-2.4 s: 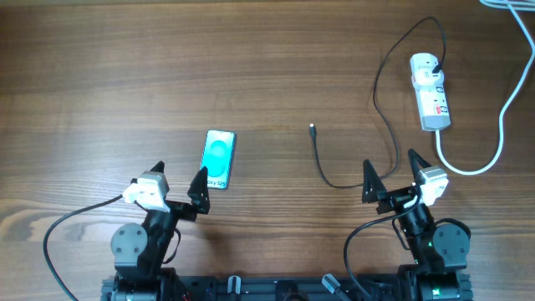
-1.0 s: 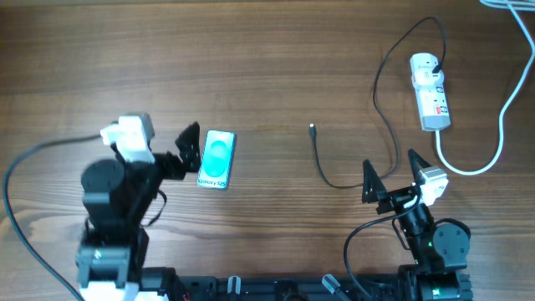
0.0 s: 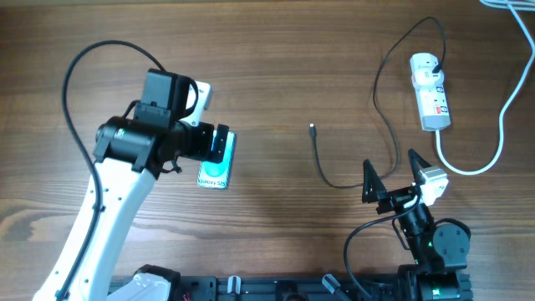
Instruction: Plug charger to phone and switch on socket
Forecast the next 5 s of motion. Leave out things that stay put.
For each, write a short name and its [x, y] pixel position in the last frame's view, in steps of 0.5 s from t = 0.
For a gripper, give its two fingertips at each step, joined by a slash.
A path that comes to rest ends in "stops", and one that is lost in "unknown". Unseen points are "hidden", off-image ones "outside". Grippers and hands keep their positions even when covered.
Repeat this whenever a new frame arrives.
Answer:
blue-screen Galaxy S25 phone: [217, 159] [217, 159] [217, 159] [217, 159] [217, 159] [217, 159] [217, 159] [216, 161] [216, 164] [223, 139] [235, 133]
robot's left gripper: [177, 129]/[222, 140] [200, 156]/[238, 161] [196, 170]/[233, 176] [201, 160]/[237, 165] [200, 158]/[236, 164] [199, 158]/[235, 164] [199, 159]/[235, 165] [205, 161]/[229, 164] [206, 164]/[229, 167] [209, 144]/[233, 147] [227, 138]/[252, 134]
robot's right gripper: [367, 161]/[408, 151] [367, 161]/[408, 151] [367, 161]/[408, 151] [367, 161]/[408, 151] [367, 161]/[408, 151] [367, 161]/[408, 151] [367, 161]/[408, 151] [367, 161]/[408, 151] [367, 161]/[408, 151] [367, 161]/[408, 151] [360, 165]/[390, 156]

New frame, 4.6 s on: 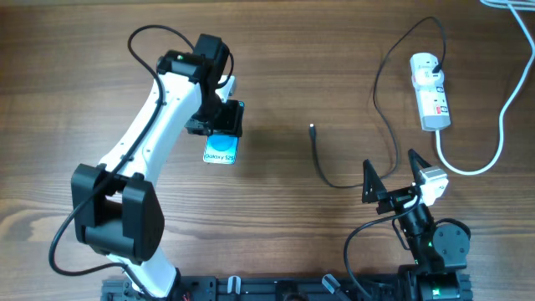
blue-screen Galaxy S25 phone: [224, 132] [238, 134] [239, 131] [233, 119] [233, 119] [233, 119] [233, 117] [231, 115] stops
black charger cable plug: [313, 131] [313, 131] [313, 131] [313, 131] [313, 131] [313, 131] [317, 150] [317, 161] [308, 166] [290, 172] [244, 174]
robot's left gripper: [212, 134]/[237, 136] [229, 139]/[253, 133] [232, 139]/[256, 131] [227, 125]/[249, 112] [227, 125]/[249, 112] [227, 126]/[249, 113] [227, 126]/[249, 113] [223, 121]/[245, 109] [221, 122]/[244, 110] stops
robot's right gripper: [367, 161]/[408, 151] [350, 173]/[365, 167] [341, 154]/[369, 156] [318, 137]/[342, 137] [307, 128]/[321, 128] [311, 137]/[317, 136] [320, 156]/[321, 155] [317, 171]/[334, 167] [319, 164]/[321, 163] [287, 186]/[287, 185] [247, 180]/[247, 180]

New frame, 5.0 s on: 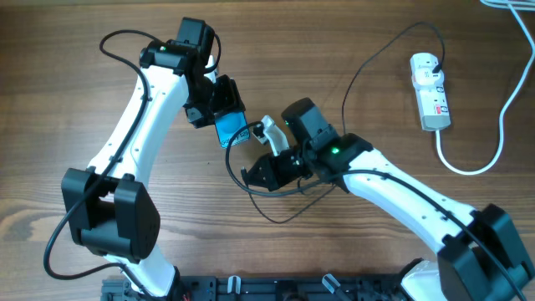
blue-screen Galaxy S25 phone: [227, 115] [227, 115] [228, 116] [228, 117] [240, 124] [257, 133] [258, 132] [261, 111] [267, 104] [294, 122] [297, 107]
black charger cable plug: [244, 174] [241, 155] [245, 164] [262, 173] [289, 176] [314, 172] stops
robot's left gripper: [217, 120]/[241, 110] [217, 121]/[240, 113] [216, 121]/[241, 113] [217, 120]/[241, 113] [230, 136]/[254, 130] [248, 141]/[271, 132] [249, 139]/[271, 129] [255, 113]/[273, 95] [258, 113]/[274, 92] [259, 110]/[282, 80] [276, 108]/[295, 77]
robot's right gripper: [247, 180]/[247, 180] [243, 160]/[243, 159] [239, 161]/[239, 161] [238, 162]/[238, 162] [297, 194]/[298, 194] [326, 175]/[332, 177] [313, 162]/[328, 167] [279, 148]/[304, 148] [263, 113]/[276, 114] [298, 124]/[299, 124] [291, 100]/[291, 101]

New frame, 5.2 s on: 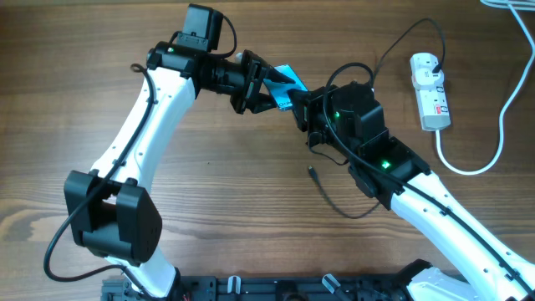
blue-screen Galaxy S25 phone: [292, 92] [289, 86] [280, 88] [249, 120] [230, 140] [229, 145] [245, 114] [266, 74] [270, 49] [281, 39] [307, 45]
black charger cable plug: [313, 173] [313, 173] [313, 173] [313, 173] [313, 173] [313, 173] [303, 164] [291, 154] [317, 117] [335, 133] [322, 130]
robot's left gripper: [287, 102]/[294, 83] [284, 92]/[289, 78] [286, 80]/[286, 78] [248, 100]/[248, 100] [231, 142]/[232, 141] [230, 144]/[231, 144] [230, 146]/[231, 146] [270, 75]/[271, 74] [282, 47]/[282, 47] [259, 29]/[259, 29] [323, 53]/[323, 53]
robot's right gripper: [290, 94]/[290, 95] [286, 89]/[286, 90] [289, 81]/[288, 88] [297, 97]/[310, 117] [311, 173]/[325, 168] [303, 179]/[317, 174] [304, 182]/[305, 181] [291, 164]/[291, 164] [287, 119]/[287, 119] [356, 154]/[356, 154] [310, 126]/[310, 126]

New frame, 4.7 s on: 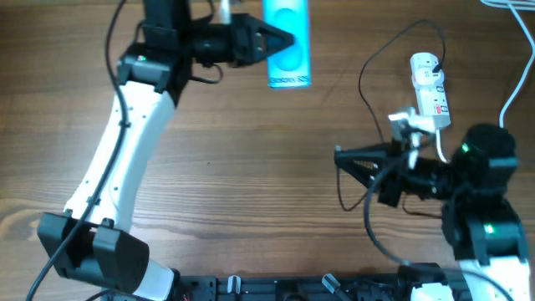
blue-screen Galaxy S25 phone: [288, 38] [319, 50] [313, 35] stops
black charger cable plug: [338, 156] [311, 114] [311, 105] [318, 100] [317, 100] [313, 96] stops
robot's left gripper: [288, 40]/[288, 39] [322, 51]/[323, 51] [317, 35]/[317, 35] stops
robot's right gripper: [339, 157]/[339, 157] [310, 115]/[310, 115] [310, 107]/[310, 107] [317, 105]/[317, 104] [317, 104]/[317, 104] [313, 98]/[313, 97] [313, 98]/[313, 98] [312, 100]/[312, 99] [309, 104]/[309, 104] [310, 103]/[310, 102] [312, 100]/[312, 100]

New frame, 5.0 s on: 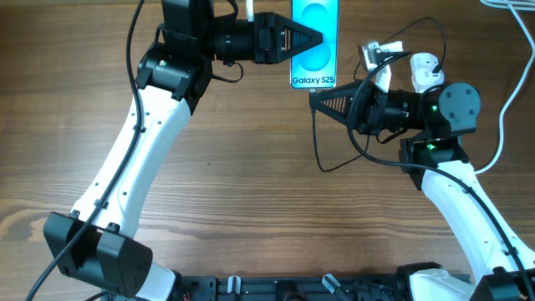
blue-screen Galaxy S25 phone: [314, 38] [315, 38] [315, 43] [315, 50] [308, 48] [293, 38] [303, 45] [303, 57] [302, 65] [297, 74] [287, 94]
black charger cable plug: [313, 98] [313, 96] [314, 102] [317, 109] [315, 107] [306, 96] [314, 104] [315, 117] [314, 124] [307, 131] [294, 147]
robot's left gripper: [318, 37]/[319, 37] [319, 39]/[320, 39] [321, 47]/[322, 47] [323, 54]/[323, 54] [325, 64]/[325, 64] [300, 46]/[300, 46] [310, 53]/[310, 53] [308, 78]/[308, 78] [309, 84]/[309, 84] [299, 81]/[299, 81] [289, 108]/[289, 108]
robot's right gripper: [312, 100]/[312, 100] [313, 97]/[313, 97] [314, 101]/[314, 101] [315, 105]/[315, 105] [323, 111]/[322, 111] [323, 106]/[321, 100] [307, 107]/[307, 107] [307, 125]/[307, 125] [308, 126]/[308, 126] [308, 132]/[303, 123] [340, 101]/[336, 90]

